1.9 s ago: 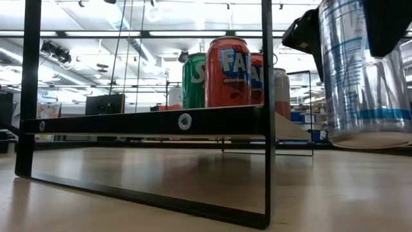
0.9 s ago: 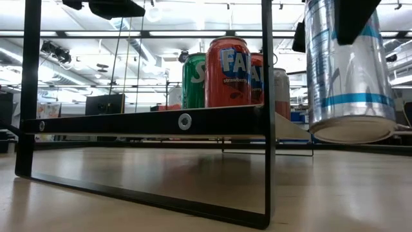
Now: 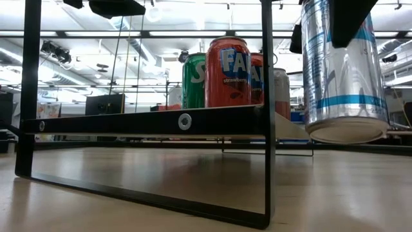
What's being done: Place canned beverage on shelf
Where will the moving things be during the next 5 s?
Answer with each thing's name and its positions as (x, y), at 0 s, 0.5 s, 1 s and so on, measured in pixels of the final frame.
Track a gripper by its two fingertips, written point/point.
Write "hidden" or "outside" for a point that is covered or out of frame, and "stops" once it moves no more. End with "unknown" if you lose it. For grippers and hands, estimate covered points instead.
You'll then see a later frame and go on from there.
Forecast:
silver and blue slim can: (343, 66) (355, 64) (305, 9) (267, 3) (238, 0) (241, 18) (246, 47) (238, 51) (232, 55) (235, 55) (237, 55)
robot's left gripper: (145, 10)/outside (146, 9)/outside (146, 8)/outside (146, 8)/outside (146, 8)/outside (146, 7)/outside (146, 6)/outside (147, 3)/outside (147, 3)/outside (147, 1)/outside outside
robot's right gripper: (340, 43)/(319, 78) (352, 33)/(329, 76) outside/(290, 25) outside/(264, 5) outside outside/(237, 33) (236, 41)/(242, 65) (233, 39)/(237, 66) (231, 35)/(236, 65) (229, 40)/(241, 69) (239, 33)/(250, 68)

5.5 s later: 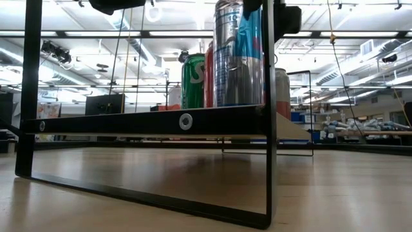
silver and blue slim can: (239, 55) (239, 55) (239, 55) (236, 55) (221, 56) (210, 56) (205, 57) stops
robot's left gripper: outside (145, 1)/outside (145, 2)/outside (145, 2)/outside (145, 2)/outside (145, 2)/outside (145, 2)/outside (145, 1)/outside outside outside outside
robot's right gripper: (252, 13)/(263, 52) (310, 7)/(297, 44) (310, 66)/(298, 88) (278, 90)/(277, 110) (248, 77)/(252, 102) (230, 74)/(237, 101) (223, 67)/(234, 98) (234, 58)/(243, 91) outside/(291, 33) outside/(300, 10) outside/(330, 12)

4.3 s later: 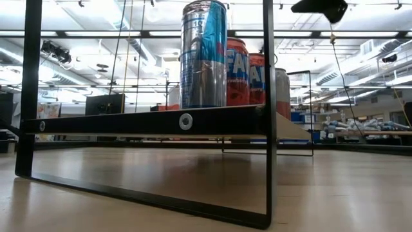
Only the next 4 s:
robot's left gripper: outside outside (120, 23)/outside (117, 32)/(100, 7) stops
robot's right gripper: outside/(292, 12) outside/(320, 12) (336, 6)/(326, 25) (323, 30)/(319, 47) stops

